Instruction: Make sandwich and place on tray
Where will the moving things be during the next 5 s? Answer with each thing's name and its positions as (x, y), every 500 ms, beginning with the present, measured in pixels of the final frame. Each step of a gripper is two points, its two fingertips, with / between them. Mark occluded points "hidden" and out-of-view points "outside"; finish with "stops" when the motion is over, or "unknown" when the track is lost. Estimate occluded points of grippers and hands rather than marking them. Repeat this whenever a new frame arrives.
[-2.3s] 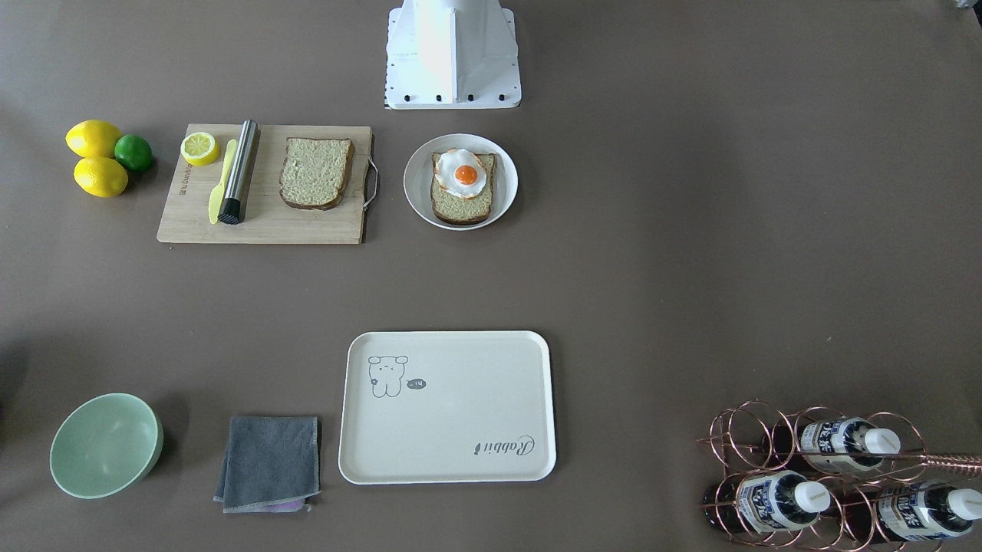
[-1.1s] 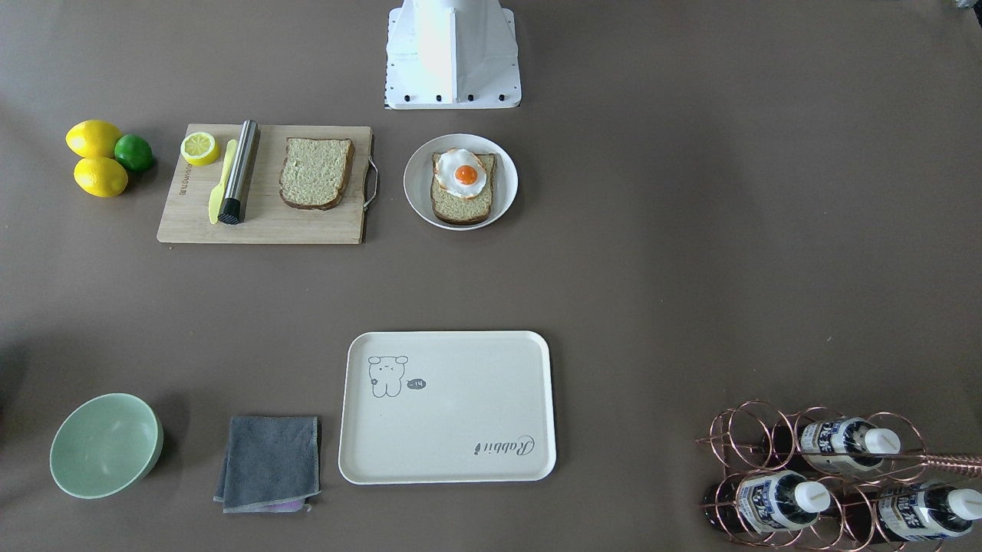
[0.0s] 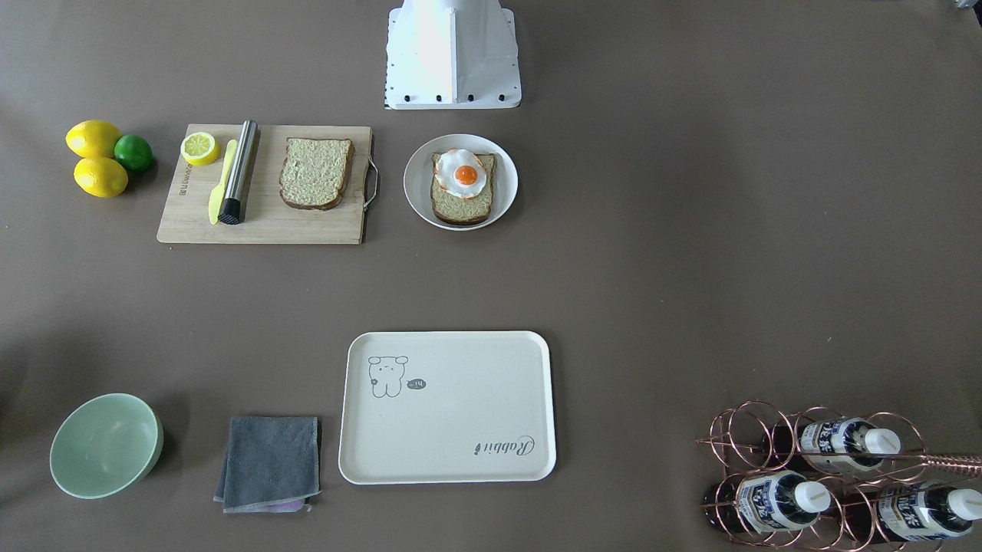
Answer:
plain bread slice: (316, 172) (316, 172) (316, 172) (316, 172) (316, 172) (316, 172) (316, 172) (317, 172) (318, 172) (322, 171) (343, 169)
robot's left gripper: outside outside/(951, 205) (904, 225)/(850, 208) (790, 238)/(740, 230) (732, 244)/(681, 236) (721, 246)/(670, 239) stops
robot's right gripper: outside (25, 240)/outside (97, 216)/(31, 239) (193, 208)/(131, 223) (274, 182)/(220, 195) (290, 158)/(241, 171) (304, 164)/(257, 174) (313, 172)/(268, 183) (310, 175)/(279, 182) (298, 176)/(294, 177) (311, 168)/(307, 169)

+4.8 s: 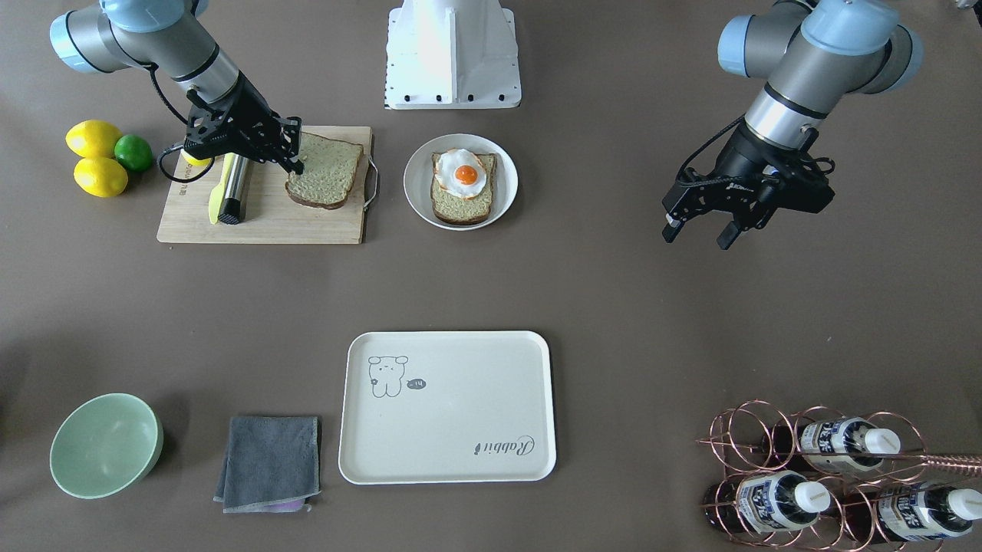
plain bread slice: (325, 170) (369, 167) (413, 163) (431, 166) (445, 170) (459, 175) stops
robot's left gripper: (718, 247)/(668, 240) (718, 249)/(667, 242) (718, 250)/(667, 243) (720, 251)/(669, 245) (720, 252)/(669, 246) (720, 252)/(669, 246) (720, 253)/(669, 247) (715, 254)/(664, 248) (685, 256)/(634, 247) (619, 239)/(571, 231) (566, 213)/(523, 205)
robot's right gripper: (300, 172)/(296, 173) (343, 162)/(340, 163) (389, 164)/(385, 165) (429, 170)/(425, 170) (434, 177)/(431, 177) (435, 175)/(432, 176) (438, 175)/(433, 176) (447, 175)/(419, 180) (425, 193)/(378, 199) (339, 236)/(289, 239) (272, 253)/(221, 256)

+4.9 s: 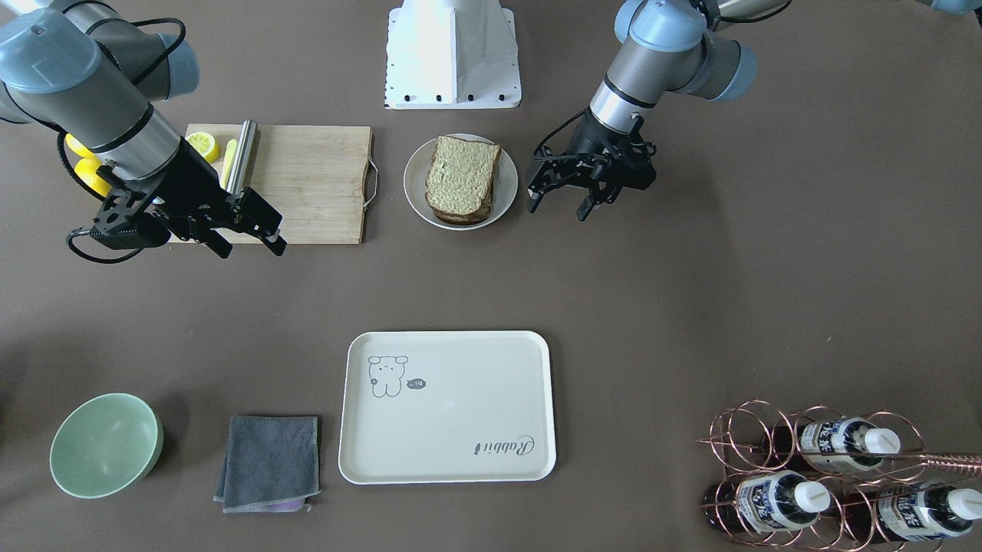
plain bread slice: (462, 176) (462, 176) (462, 176) (462, 176) (461, 176) (459, 176) (457, 176) (448, 173) (439, 177) (440, 210) (440, 243)
round white plate: (460, 182) (460, 182) (460, 182) (460, 182) (460, 182) (457, 182) (455, 182) (447, 178) (439, 182) (438, 215) (438, 248)
bread slice with fried egg: (462, 187) (462, 187) (462, 187) (462, 187) (461, 187) (459, 187) (457, 187) (449, 184) (440, 188) (441, 221) (442, 254)
robot's left gripper: (573, 217)/(528, 209) (539, 193)/(502, 186) (527, 192)/(508, 189) (524, 191)/(507, 188) (524, 192)/(507, 189) (512, 189)/(504, 187) (506, 187)/(505, 187) (499, 183)/(497, 182) (493, 180)/(492, 180) (491, 202)/(489, 202) (498, 248)/(497, 248)
robot's right gripper: (277, 252)/(227, 255) (257, 257)/(206, 259) (255, 257)/(204, 259) (256, 255)/(205, 257) (256, 254)/(206, 257) (257, 254)/(206, 257) (256, 255)/(205, 257) stops

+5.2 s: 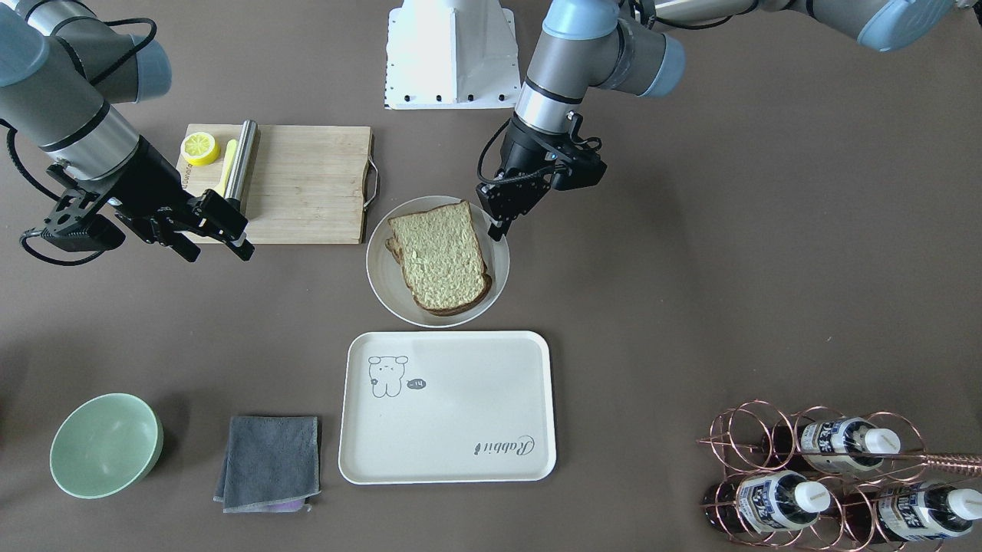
plain bread slice: (440, 256) (445, 355) (450, 401) stops
round white plate: (437, 261) (444, 360) (450, 407) stops
bread slice with fried egg: (442, 267) (448, 363) (453, 408) stops
robot's left gripper: (501, 276)/(499, 276) (502, 335)/(500, 336) (506, 367)/(505, 368) (506, 368)/(505, 369) (506, 367)/(505, 368) (513, 365)/(499, 371) (524, 345)/(479, 361) (567, 301)/(518, 306) (633, 289)/(577, 283) (656, 293)/(599, 288) (699, 291)/(643, 288)
robot's right gripper: (249, 255)/(198, 257) (248, 252)/(197, 255) (248, 251)/(197, 254) (250, 251)/(199, 254) (251, 250)/(201, 253) (252, 250)/(201, 253) (252, 247)/(202, 251) (222, 246)/(172, 249) (140, 275)/(85, 277) (80, 289)/(20, 289) (22, 274)/outside

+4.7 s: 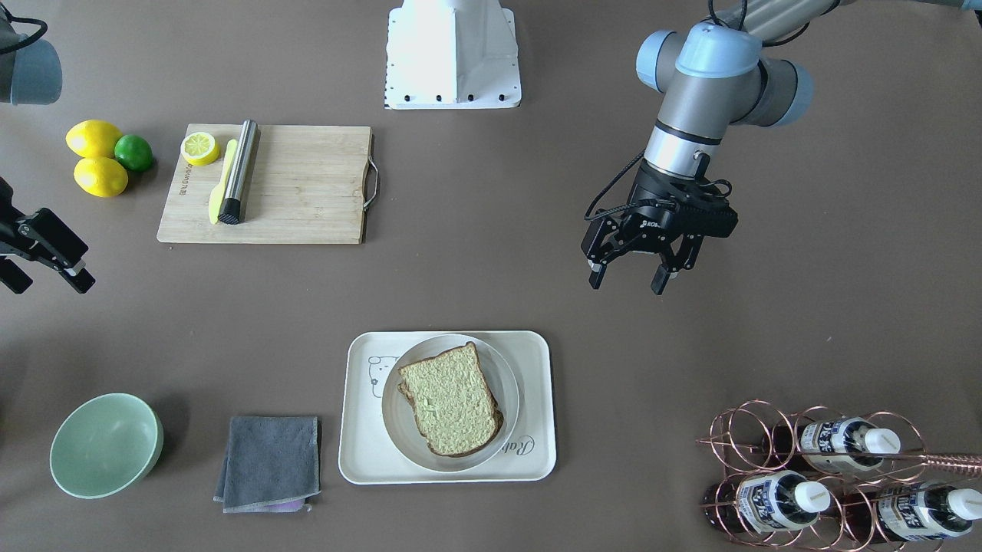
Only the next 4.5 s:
robot's left gripper: (665, 294)/(608, 289) (736, 288)/(679, 280) (893, 277)/(829, 263) outside outside outside stops
robot's right gripper: (70, 289)/(11, 287) outside outside outside outside outside outside outside outside outside

